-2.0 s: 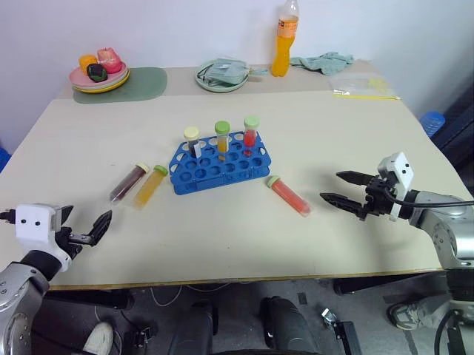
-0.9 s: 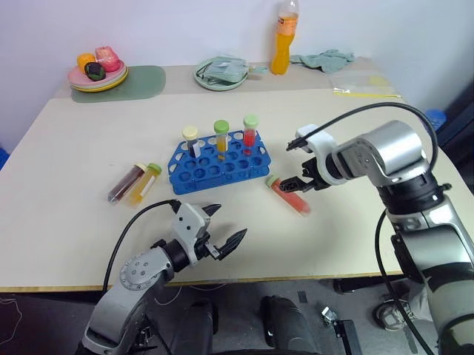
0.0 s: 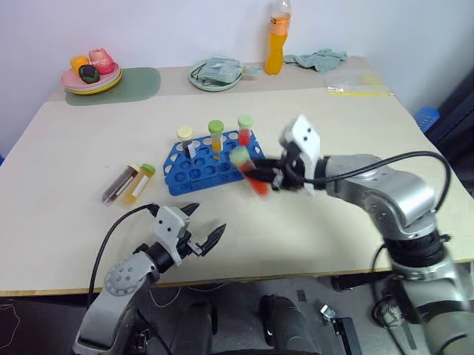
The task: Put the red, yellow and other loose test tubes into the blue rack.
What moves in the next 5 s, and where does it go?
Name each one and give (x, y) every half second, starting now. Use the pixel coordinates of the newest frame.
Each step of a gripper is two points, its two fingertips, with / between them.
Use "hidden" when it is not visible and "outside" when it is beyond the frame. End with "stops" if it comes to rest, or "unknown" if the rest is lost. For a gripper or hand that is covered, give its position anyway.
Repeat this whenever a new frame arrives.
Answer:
red test tube with green cap: (250, 172) (258, 139) (255, 140) (256, 140) (257, 141) (257, 141) (257, 143) (257, 149) (256, 153) (252, 152) (252, 152)
left gripper: (200, 203)/(227, 223) (199, 188)/(227, 206) (200, 188)/(227, 207) (197, 187)/(224, 205) (188, 184)/(216, 201) (188, 184)/(216, 201) (177, 180)/(206, 196) (147, 171)/(176, 182) (96, 159)/(133, 164) (99, 170)/(134, 177) (122, 167)/(153, 177)
right gripper: (243, 173)/(250, 160) (251, 129)/(265, 126) (248, 130)/(262, 127) (238, 132)/(266, 122) (241, 126)/(270, 114) (240, 118)/(268, 107) (241, 118)/(268, 106) (253, 126)/(280, 113) (264, 134)/(291, 119) (239, 186)/(256, 157) (236, 197)/(253, 169)

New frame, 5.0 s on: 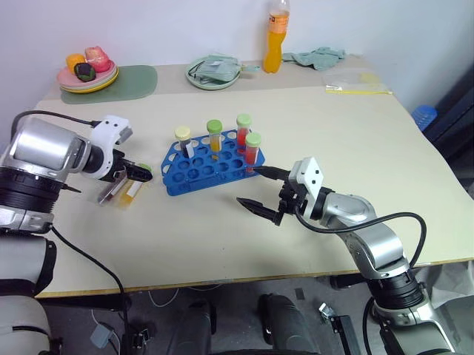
red test tube with green cap: (252, 152) (252, 152) (252, 152) (262, 153) (262, 153) (263, 153) (264, 153) (258, 152) stops
yellow test tube with green cap: (136, 186) (146, 189) (118, 164) (188, 138) (224, 142) (235, 145) (236, 148) (231, 160) stops
dark brown test tube with cream cap: (116, 184) (116, 184) (116, 184) (130, 179) (129, 179) (129, 179) (130, 178) (123, 181) (121, 181) (119, 181) (91, 154)
left gripper: (122, 167)/(153, 177) (141, 180)/(154, 189) (118, 166)/(133, 172) (181, 133)/(198, 137) (217, 135)/(233, 137) (228, 140)/(244, 141) (230, 143)/(245, 145) (204, 128)/(233, 136) (83, 143)/(118, 148) (106, 168)/(136, 181) (87, 153)/(100, 158)
right gripper: (236, 197)/(253, 169) (235, 200)/(250, 170) (238, 201)/(253, 172) (237, 194)/(256, 169) (237, 190)/(257, 167) (236, 190)/(257, 167) (237, 190)/(258, 168) (236, 189)/(256, 167) (234, 192)/(255, 170) (231, 213)/(244, 180) (232, 215)/(247, 183)

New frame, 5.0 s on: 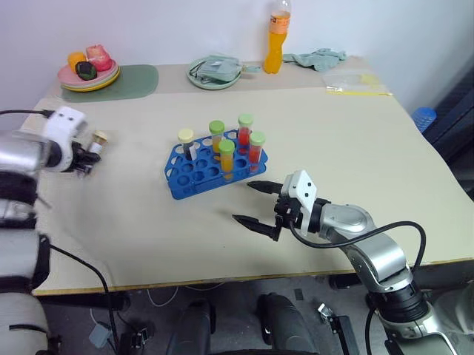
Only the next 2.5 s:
dark brown test tube with cream cap: (91, 154) (190, 129) (219, 143) (210, 152) (205, 163) (201, 167)
left gripper: (87, 153)/(100, 158) (181, 130)/(201, 136) (210, 141)/(227, 142) (200, 146)/(223, 151) (193, 153)/(224, 162) (186, 155)/(221, 165)

